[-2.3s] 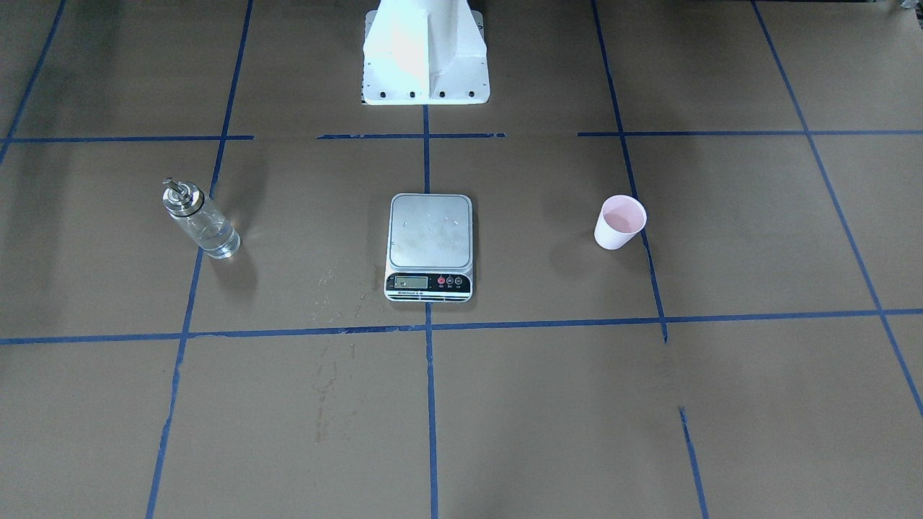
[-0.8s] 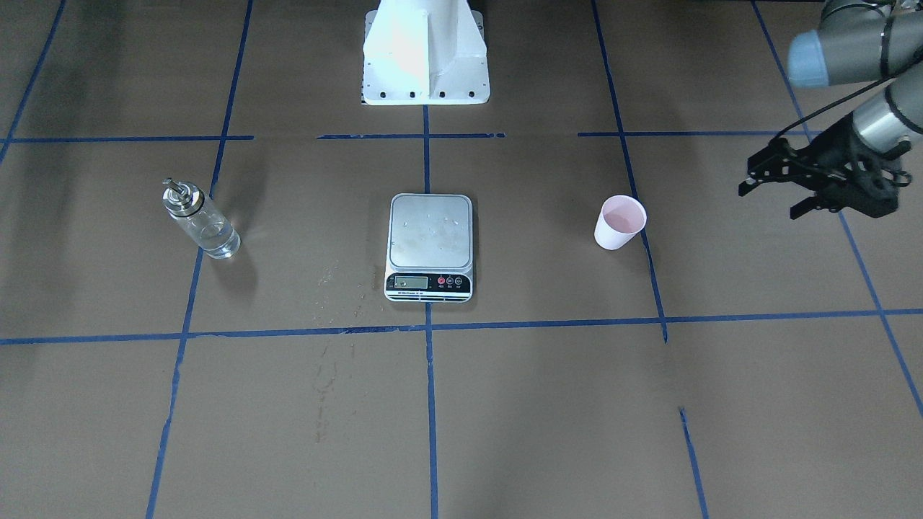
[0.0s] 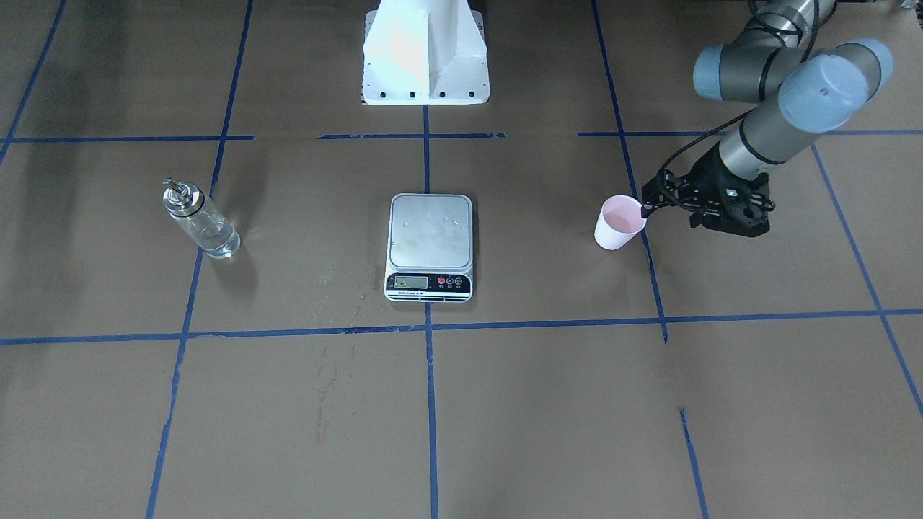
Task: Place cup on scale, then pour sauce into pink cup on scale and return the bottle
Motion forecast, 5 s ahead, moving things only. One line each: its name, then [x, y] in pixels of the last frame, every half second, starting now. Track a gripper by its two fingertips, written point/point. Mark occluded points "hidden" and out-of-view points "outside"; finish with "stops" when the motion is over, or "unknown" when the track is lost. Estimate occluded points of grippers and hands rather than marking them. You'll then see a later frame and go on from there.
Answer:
pink cup: [619, 222] [619, 222] [602, 220] [554, 216] [505, 211] [471, 211] [445, 214] [435, 216] [431, 218] stops
robot's left gripper: [690, 223]/[644, 213] [665, 224]/[623, 216] [647, 223]/[623, 218] [606, 222]/[604, 222] [538, 213]/[536, 214] [483, 201]/[481, 201] [459, 210]/[457, 210] [450, 209]/[448, 209] [446, 212]/[442, 212] [449, 202]/[424, 202] [487, 182]/[461, 179]
robot's right gripper: outside outside outside outside outside outside outside outside outside [36, 217]/outside [108, 167]/[55, 181]

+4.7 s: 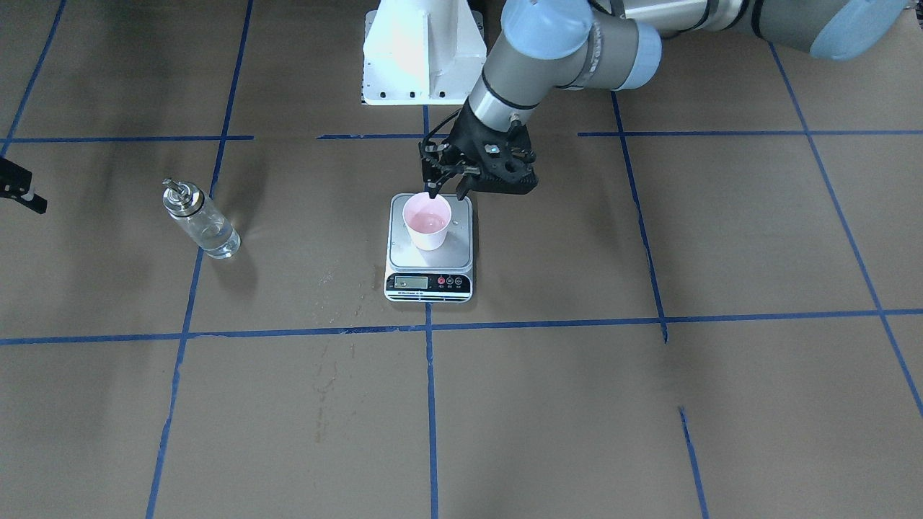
robot's left gripper: [459, 192]/[433, 190] [502, 186]/[475, 182] [533, 194]/[505, 190] [630, 213]/[600, 208] [696, 220]/[662, 214] stops
robot's right gripper: [54, 202]/outside [139, 147]/[87, 159] [225, 129]/[172, 132] [241, 159]/[190, 156] [237, 185]/[188, 182] [224, 195]/[178, 194] [227, 194]/[174, 193] [229, 196]/[176, 194] [228, 202]/[174, 200] [226, 212]/[173, 208] [228, 218]/[175, 214]

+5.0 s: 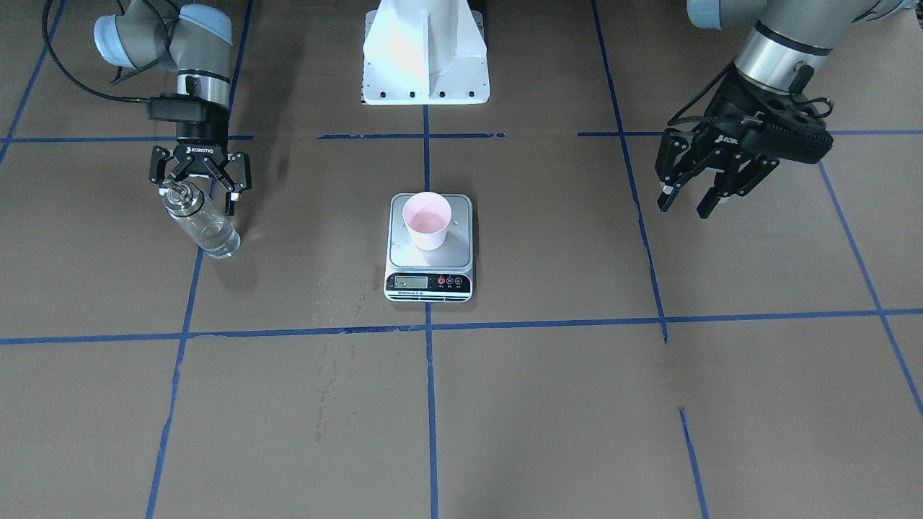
glass sauce bottle with metal spout: [202, 219] [202, 219] [202, 219] [202, 219] [210, 217] [229, 213] [253, 209] [294, 210] [323, 211] stops
robot's right gripper: [228, 217]/[175, 214] [229, 226]/[175, 223] [238, 231]/[184, 229] [237, 235]/[185, 233] [232, 239]/[191, 239] [233, 234]/[194, 237] [284, 231]/[243, 234] [322, 235]/[281, 235] [340, 233]/[301, 230] [334, 232]/[300, 228] [324, 235]/[298, 228]

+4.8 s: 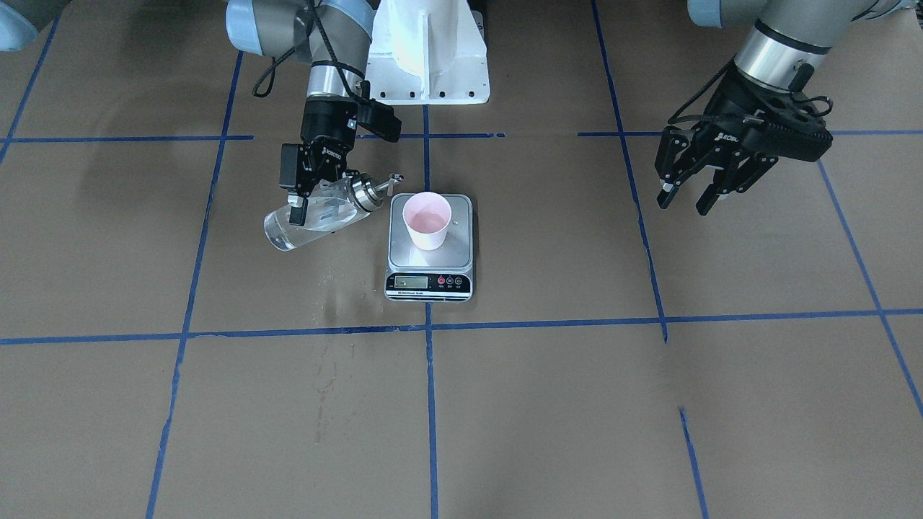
robot's left gripper: [697, 212]/[661, 205] [689, 198]/[653, 190] [684, 183]/[648, 174] stops
robot's right gripper: [326, 234]/[297, 228] [320, 235]/[296, 228] [314, 236]/[291, 228] [310, 233]/[291, 225] [310, 233]/[293, 225] [311, 238]/[296, 230] stops

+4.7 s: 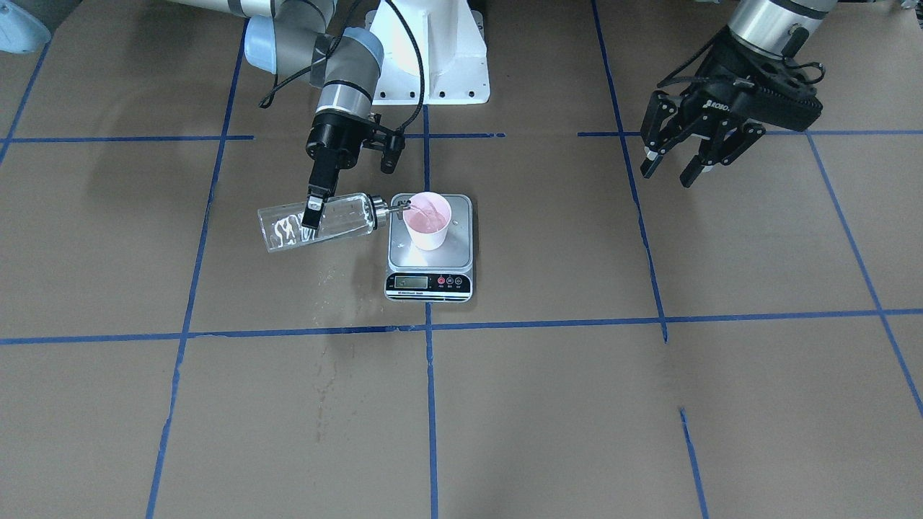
glass sauce bottle with metal spout: [325, 221] [327, 220] [330, 219] [301, 218] [265, 217] [230, 216] [214, 220] [199, 224] [197, 230] stops
robot's left gripper: [681, 184]/[644, 175] [680, 183]/[643, 174] [679, 182]/[643, 173] [679, 181]/[642, 172] [676, 179]/[640, 169] [679, 180]/[642, 171] [777, 199]/[737, 190] [871, 215]/[827, 207] [878, 215]/[833, 208] stops
robot's right gripper: [309, 243]/[308, 231] [314, 244]/[304, 231] [329, 245]/[300, 233] [351, 243]/[311, 238] [317, 234]/[275, 231] [253, 243]/[213, 237] [229, 248]/[192, 242] [222, 253]/[186, 245] [221, 257]/[187, 249] stops

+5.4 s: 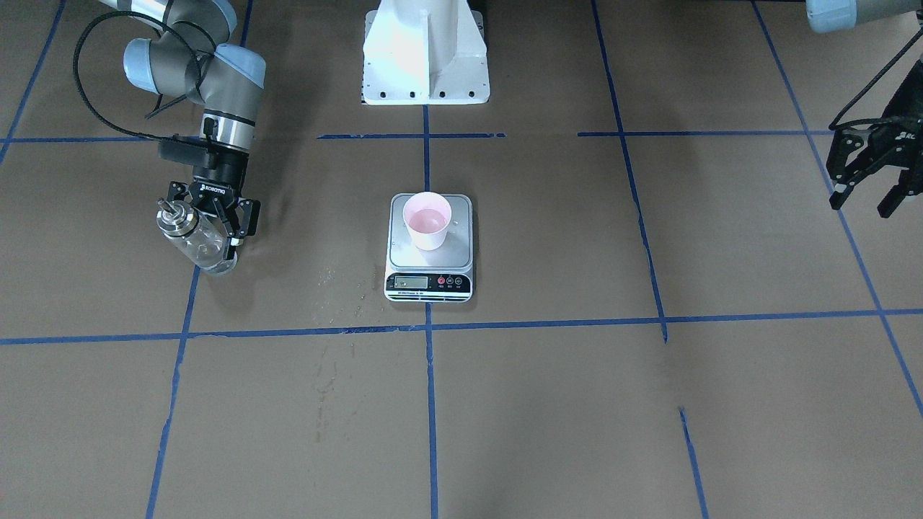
robot's left gripper: [879, 214]/[834, 207] [879, 214]/[834, 206] [879, 213]/[834, 206] [879, 212]/[833, 204] [908, 210]/[863, 202] outside outside outside outside outside outside
robot's right gripper: [226, 261]/[185, 250] [237, 255]/[189, 244] [245, 228]/[196, 220] [244, 180]/[195, 176] [212, 161]/[159, 156] [154, 176]/[97, 173] [28, 189]/outside outside outside outside outside

